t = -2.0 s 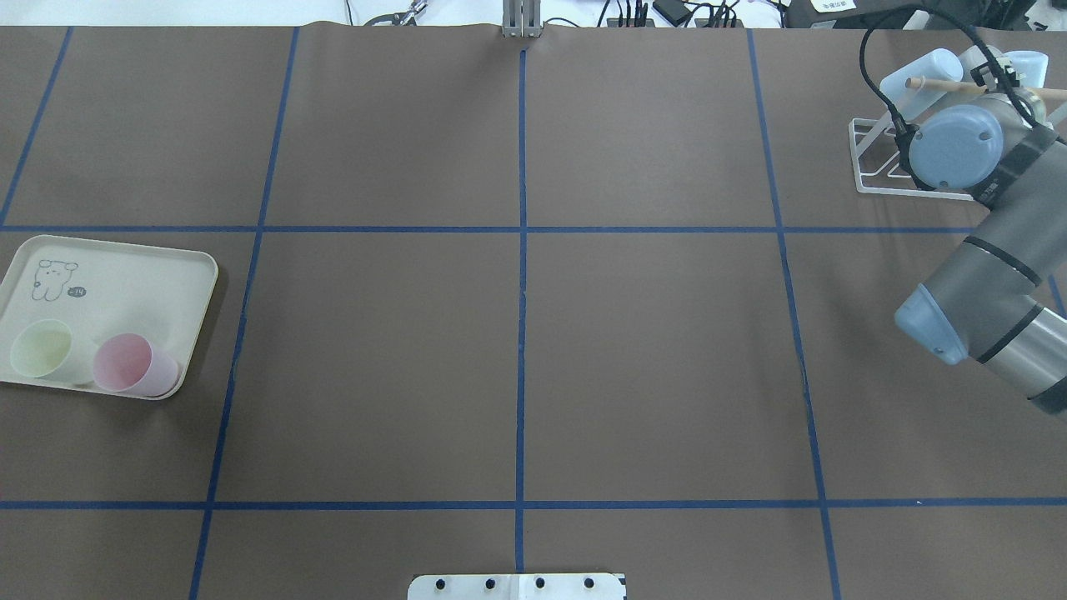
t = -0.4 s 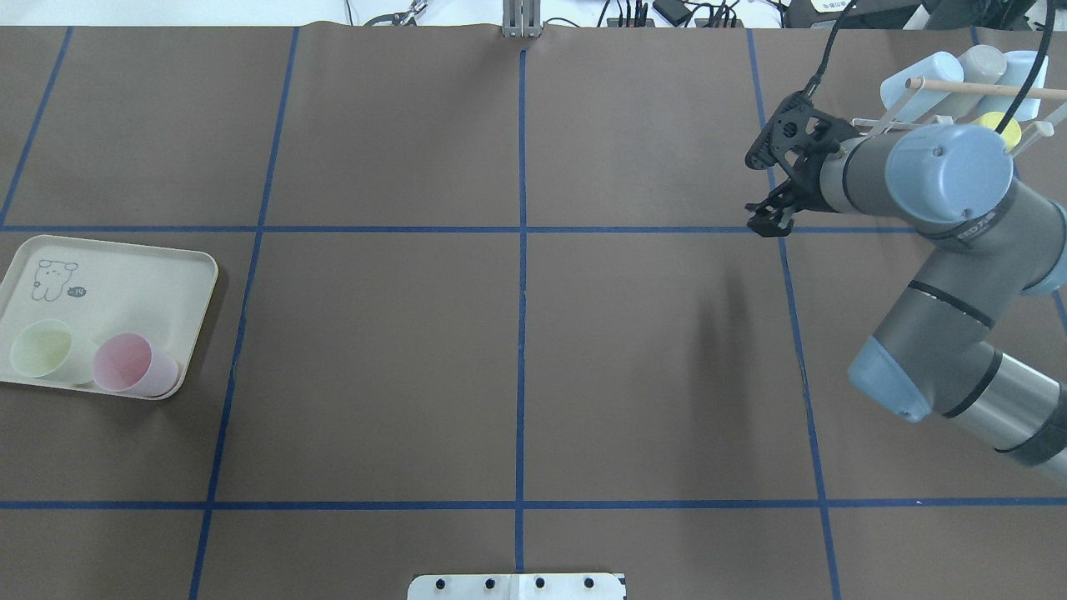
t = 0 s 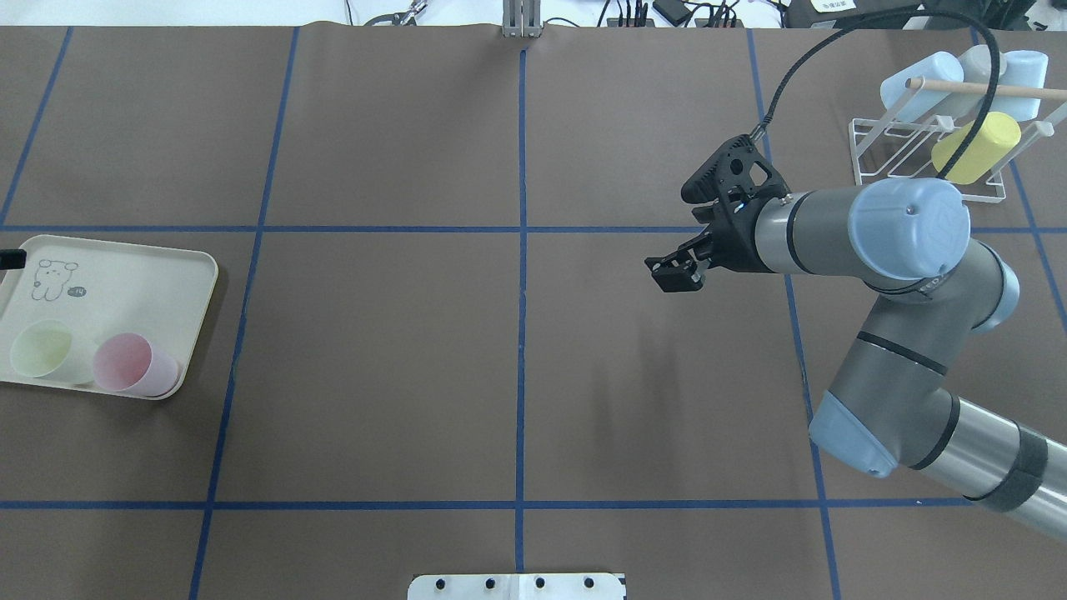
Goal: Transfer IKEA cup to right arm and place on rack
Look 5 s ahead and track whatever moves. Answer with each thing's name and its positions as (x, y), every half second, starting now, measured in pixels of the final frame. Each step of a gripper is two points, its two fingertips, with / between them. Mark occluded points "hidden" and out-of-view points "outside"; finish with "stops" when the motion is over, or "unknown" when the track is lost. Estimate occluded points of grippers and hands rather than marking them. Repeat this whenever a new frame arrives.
white cup: (53, 352) (53, 352) (57, 352) (57, 352) (52, 339) (44, 315) (40, 283) (97, 233) (252, 221) (419, 270) (465, 292)
robot's left gripper: outside/(20, 255) outside/(20, 308) outside/(40, 338) (14, 316)/(48, 341) (37, 328)/(40, 330) (31, 319)/(32, 320) outside (32, 195)/(33, 196) (219, 206)/(220, 205) (389, 263)/(390, 263) (427, 283)/(428, 282)
robot's right gripper: (651, 263)/(693, 217) (630, 275)/(676, 228) (632, 276)/(679, 229) (631, 275)/(678, 228) (629, 273)/(676, 226) (625, 276)/(672, 229) (614, 289)/(660, 241) (577, 305)/(621, 254) (522, 333)/(560, 278) (497, 353)/(532, 295) (489, 362)/(524, 300)

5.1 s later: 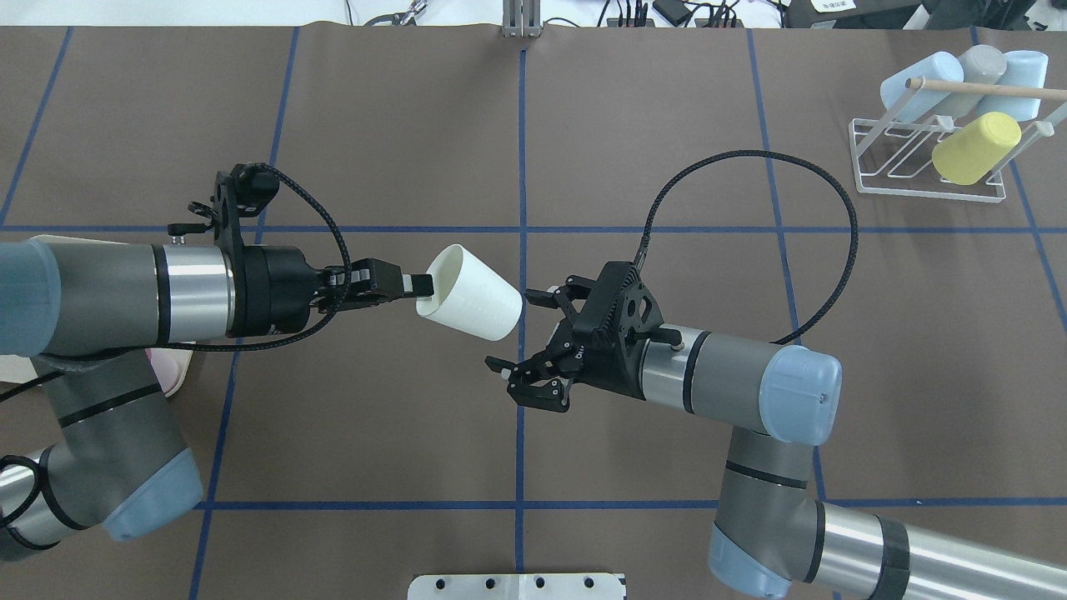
white cup: (472, 295) (487, 303) (495, 309) (499, 312) (497, 310) (509, 294) (565, 244) (686, 187) (840, 119) (938, 83) (996, 79)
robot's left gripper: (430, 286)/(431, 285) (450, 297)/(451, 296) (455, 304)/(457, 304) (459, 307)/(460, 306) (454, 304)/(466, 301) (394, 286)/(436, 278) (239, 241)/(296, 255) (35, 175)/(97, 215) outside stops
robot's right gripper: (488, 362)/(524, 300) (486, 362)/(522, 300) (485, 361)/(520, 299) (486, 357)/(519, 298) (486, 349)/(512, 302) (495, 338)/(521, 293) (552, 279)/(579, 237) (670, 231)/(697, 184) (873, 146)/(888, 86) (1002, 91)/(994, 29) (1009, 110)/(992, 56)

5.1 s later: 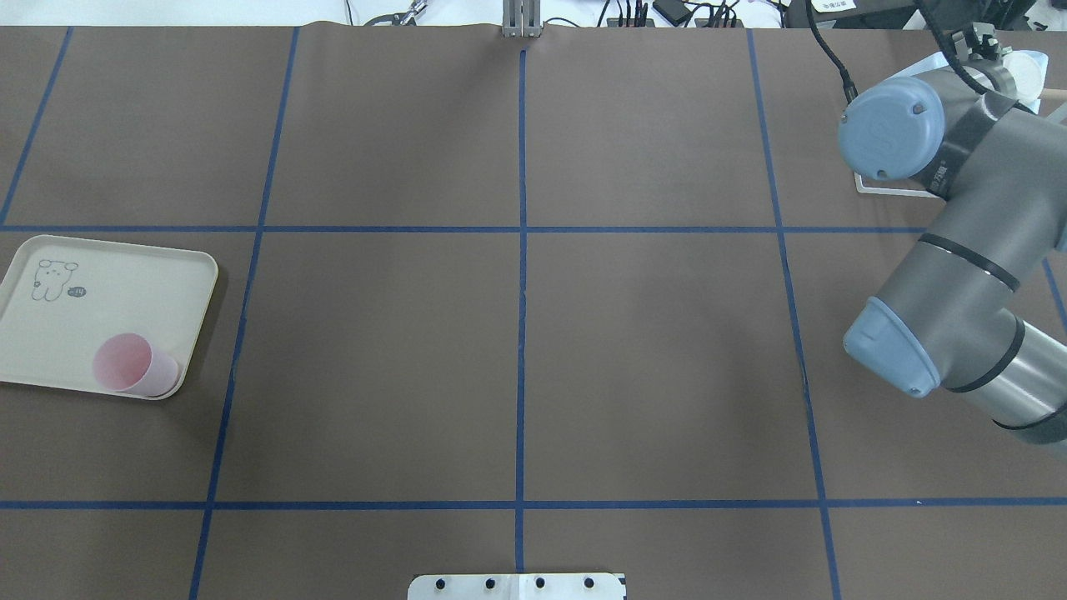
white cup: (1005, 78) (997, 84) (993, 89) (992, 93) (986, 103) (954, 124) (933, 137) hidden hidden (929, 143) (929, 143)
robot's left gripper: outside outside outside outside outside outside outside outside outside/(47, 264) (56, 315)/(111, 333) (64, 332)/(114, 349)
robot's right gripper: (1011, 114)/(994, 61) (1000, 118)/(982, 69) (995, 114)/(976, 67) (995, 119)/(977, 73) (993, 127)/(974, 82) (982, 143)/(958, 90) (963, 138)/(938, 78) (864, 162)/(866, 96) (767, 207)/(799, 148) (714, 213)/(755, 166) (709, 213)/(749, 167)

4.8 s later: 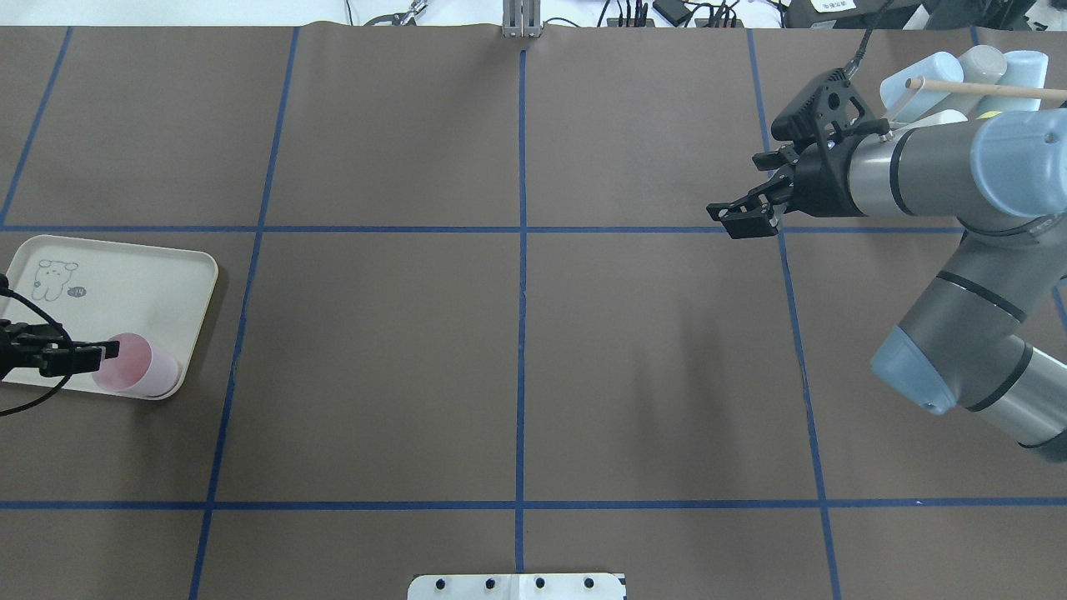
pink cup: (135, 365) (135, 365) (135, 365) (138, 357) (143, 346) (206, 313) (302, 275) (402, 257) (458, 274) (467, 285) (475, 297)
robot's left gripper: (63, 330)/(116, 347) (74, 334)/(118, 349) (101, 341)/(123, 349) (115, 344)/(119, 346) (115, 335)/(117, 336) (151, 304)/(152, 305) (274, 264)/(275, 264) (369, 253)/(369, 253) (424, 270)/(425, 269) (434, 285)/(435, 285) (441, 292)/(442, 292)
robot's right gripper: (709, 213)/(750, 167) (708, 214)/(749, 168) (708, 218)/(748, 172) (706, 222)/(746, 177) (698, 231)/(738, 186) (660, 262)/(694, 214) (623, 309)/(646, 254) (512, 342)/(540, 281) (485, 341)/(515, 278) (472, 338)/(503, 273) (471, 340)/(502, 274)

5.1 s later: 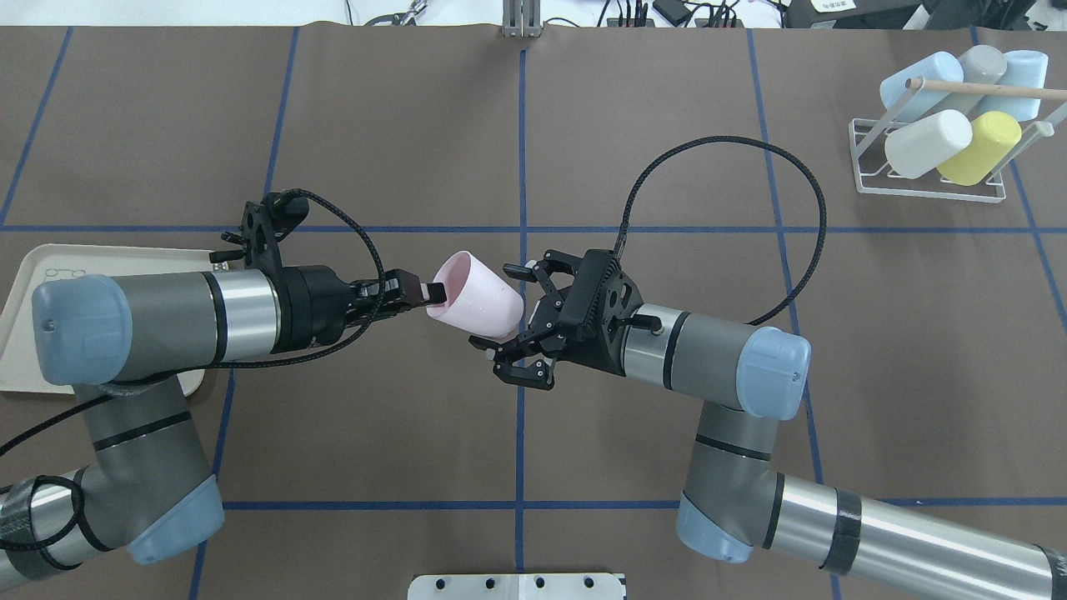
pink cup: (477, 298) (478, 298) (481, 293) (484, 289) (505, 257) (589, 207) (732, 175) (882, 149) (1031, 123) hidden hidden
robot's left gripper: (441, 293)/(442, 293) (441, 295)/(442, 295) (443, 295)/(444, 294) (433, 293)/(451, 286) (365, 271)/(414, 263) (215, 230)/(278, 245) (28, 148)/(95, 195) outside/(46, 189) stops
robot's right gripper: (471, 340)/(502, 274) (470, 340)/(500, 275) (472, 332)/(499, 276) (477, 326)/(500, 277) (495, 299)/(519, 253) (586, 245)/(611, 197) (806, 197)/(821, 136) outside/(1065, 101) outside outside outside

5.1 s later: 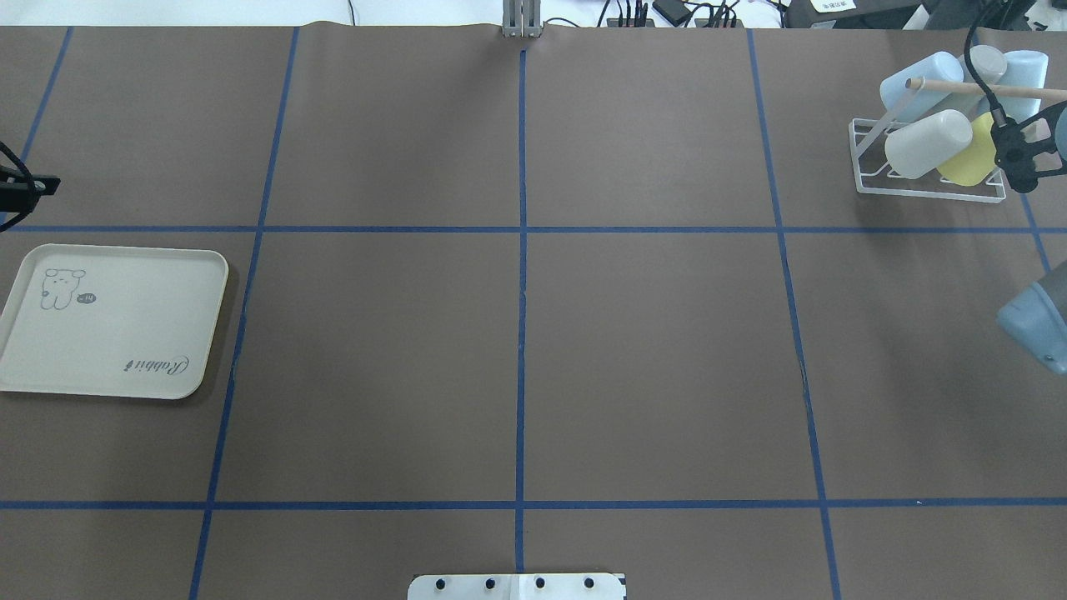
robot's left gripper: outside/(52, 185) outside/(53, 184) outside/(53, 184) outside/(53, 185) outside/(54, 186) outside/(55, 183) outside/(58, 178) outside/(59, 178) (4, 149)/(67, 194) (14, 165)/(72, 209) outside/(50, 222)
robot's right gripper: outside outside outside outside outside/(1052, 91) outside/(1046, 86) (1052, 107)/(1031, 43) outside outside outside outside

